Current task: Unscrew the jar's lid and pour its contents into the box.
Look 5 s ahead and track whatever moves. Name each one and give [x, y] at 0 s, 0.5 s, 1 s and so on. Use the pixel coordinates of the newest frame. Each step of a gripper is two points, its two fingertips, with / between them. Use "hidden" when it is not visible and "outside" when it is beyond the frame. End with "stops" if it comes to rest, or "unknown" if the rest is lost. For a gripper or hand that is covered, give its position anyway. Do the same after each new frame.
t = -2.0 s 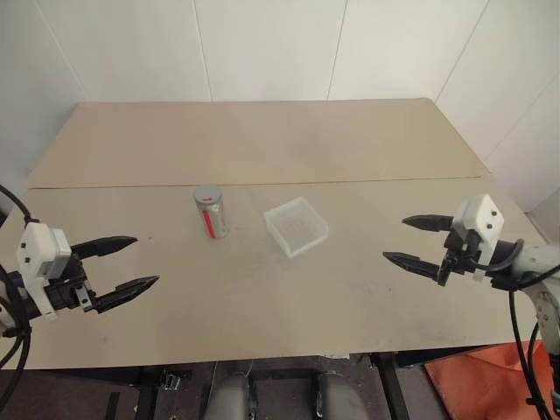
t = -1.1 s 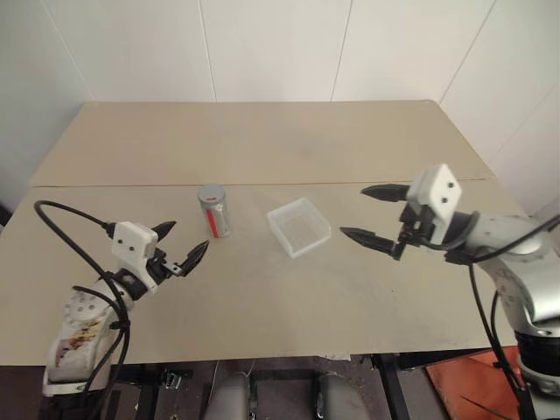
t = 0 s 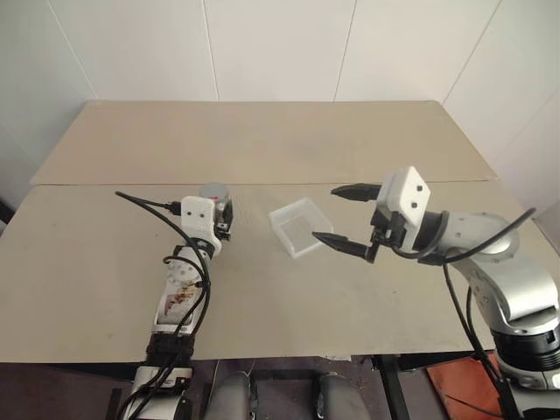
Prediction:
silver jar with red stripe: [217, 213] [221, 199] [251, 210] [269, 218] [263, 234] [256, 221] [262, 214] [255, 212] [250, 213] [259, 215] [257, 216]
gray lid with red mark: [213, 192] [218, 178] [248, 186] [266, 192] [264, 209] [254, 196] [260, 189] [253, 187] [247, 187] [256, 188] [253, 190]
left gripper: [205, 198]/[230, 199] [208, 183]/[238, 191] [250, 192]/[265, 210] [275, 198]/[283, 223] [273, 214]/[279, 244] [265, 199]/[271, 228] [269, 194]/[275, 220] [264, 191]/[269, 217] [261, 194]/[266, 217] [268, 195]/[273, 221] [266, 196]/[271, 222]
right gripper: [330, 192]/[312, 233] [323, 179]/[301, 221] [285, 173]/[261, 210] [257, 176]/[239, 201] [241, 196]/[252, 232] [270, 159]/[267, 205] [257, 159]/[236, 194] [261, 163]/[237, 198] [273, 160]/[250, 197] [265, 159]/[238, 201] [267, 165]/[240, 207]

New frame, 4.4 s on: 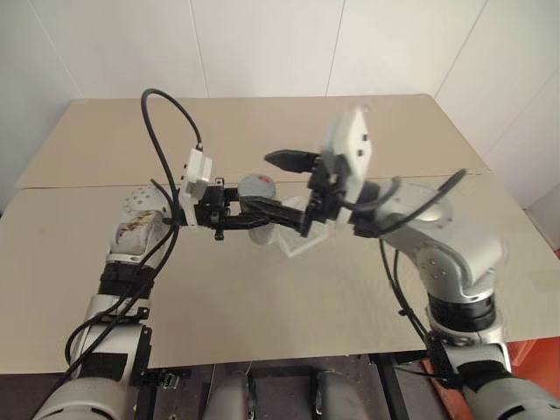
silver jar with red stripe: [260, 214] [257, 215] [255, 216] [254, 217] [254, 216] [255, 211] [255, 191] [287, 164] [301, 165] [286, 173] [256, 188]
gray lid with red mark: [256, 188] [254, 190] [251, 191] [255, 187] [277, 160] [319, 173] [346, 239] [357, 254] [359, 255] [357, 254] [354, 253]
left gripper: [269, 195]/[274, 220] [266, 196]/[272, 222] [264, 197]/[269, 223] [263, 198]/[269, 224] [264, 198]/[270, 225] [265, 194]/[272, 218] [261, 176]/[272, 197] [300, 165]/[306, 167] [314, 175]/[320, 174] [291, 182]/[302, 185] [250, 196]/[269, 206]
right gripper: [264, 157]/[238, 199] [266, 164]/[239, 206] [268, 170]/[241, 212] [266, 165]/[244, 205] [280, 142]/[259, 169] [320, 159]/[300, 176] [352, 226]/[331, 239] [351, 213]/[329, 235] [345, 196]/[323, 221] [347, 199]/[325, 225] [350, 203]/[327, 228]

